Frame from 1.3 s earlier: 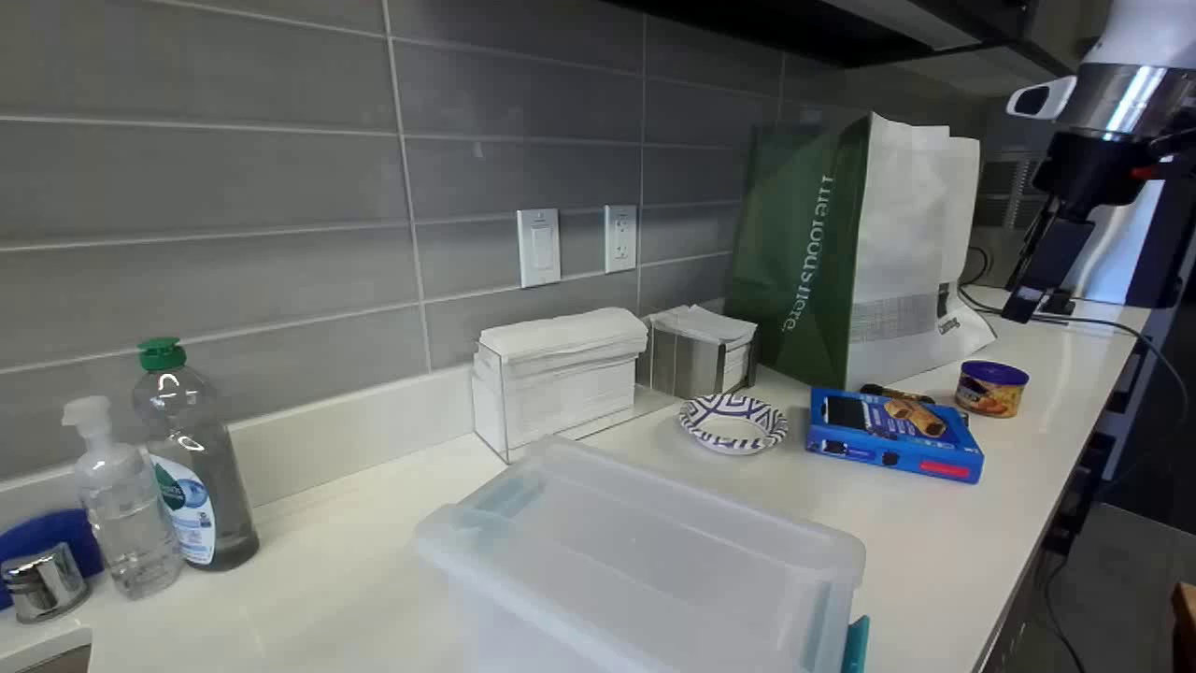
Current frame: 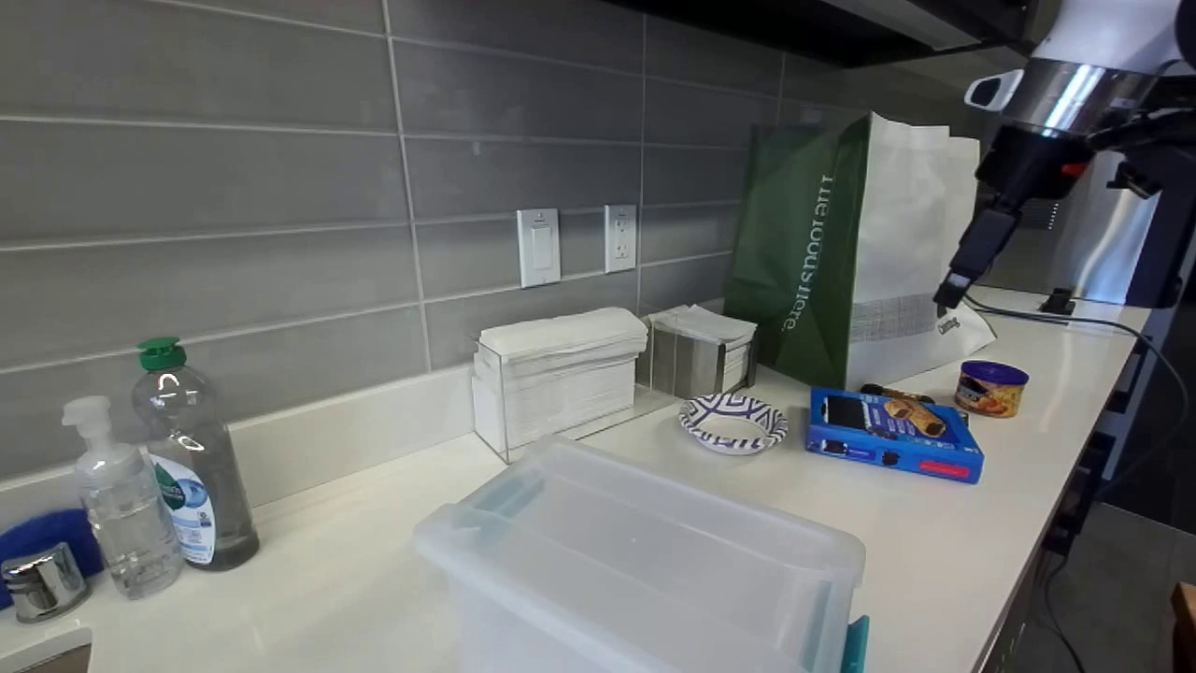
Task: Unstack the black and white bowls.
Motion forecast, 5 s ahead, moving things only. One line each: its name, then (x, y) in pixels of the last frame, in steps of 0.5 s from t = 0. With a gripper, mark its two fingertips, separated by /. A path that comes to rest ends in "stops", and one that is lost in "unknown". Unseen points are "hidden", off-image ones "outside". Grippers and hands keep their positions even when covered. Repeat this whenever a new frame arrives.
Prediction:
gripper: (960, 282)/(946, 307) (849, 299)/(826, 328) (769, 341)/(741, 368) (750, 359)/(718, 382) (745, 367)/(717, 398) (730, 390)/(706, 421) (717, 408)/(695, 437) (711, 420)/(693, 443) (709, 428)/(696, 443) stops

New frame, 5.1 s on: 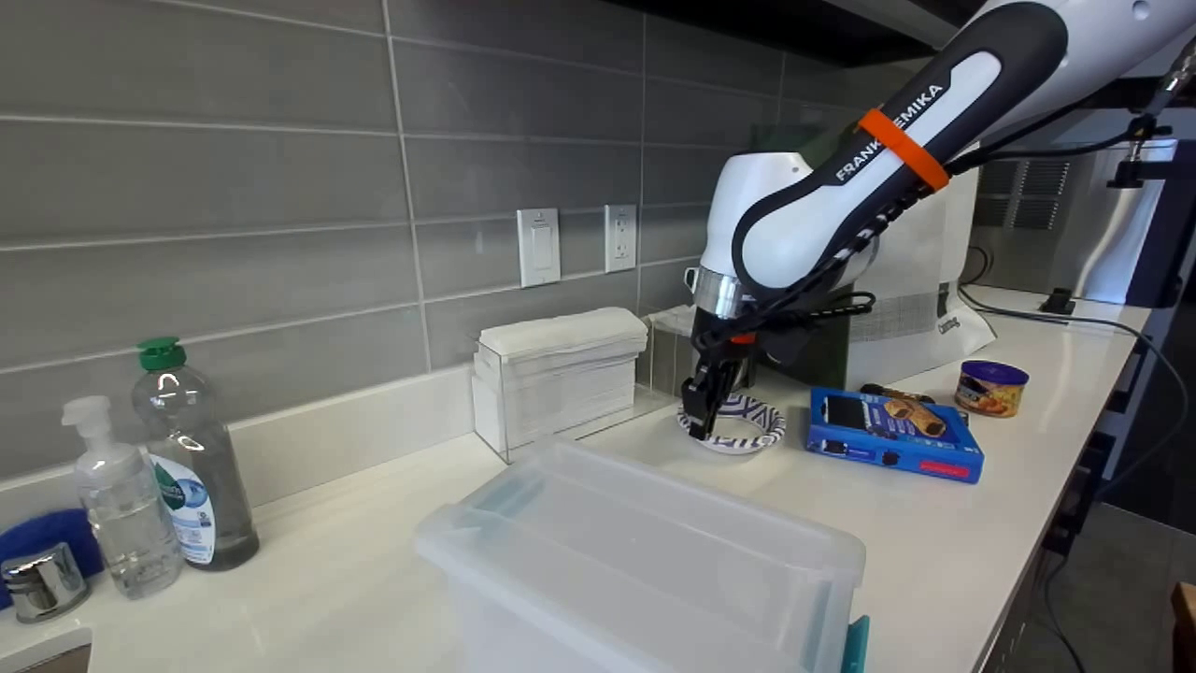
black and white patterned bowl: (731, 423) (725, 419) (723, 419) (726, 400) (728, 382) (728, 364) (694, 376) (657, 425) (645, 458) (658, 467) (658, 467)
gripper: (704, 431)/(697, 437) (700, 430)/(698, 432) (700, 425)/(698, 426) (719, 413)/(718, 414) (725, 393)/(724, 395) (719, 355)/(719, 357) (702, 403)/(702, 406) (679, 459)/(681, 462) (678, 479)/(692, 503) (729, 458)/(756, 522) (783, 458)/(799, 524)

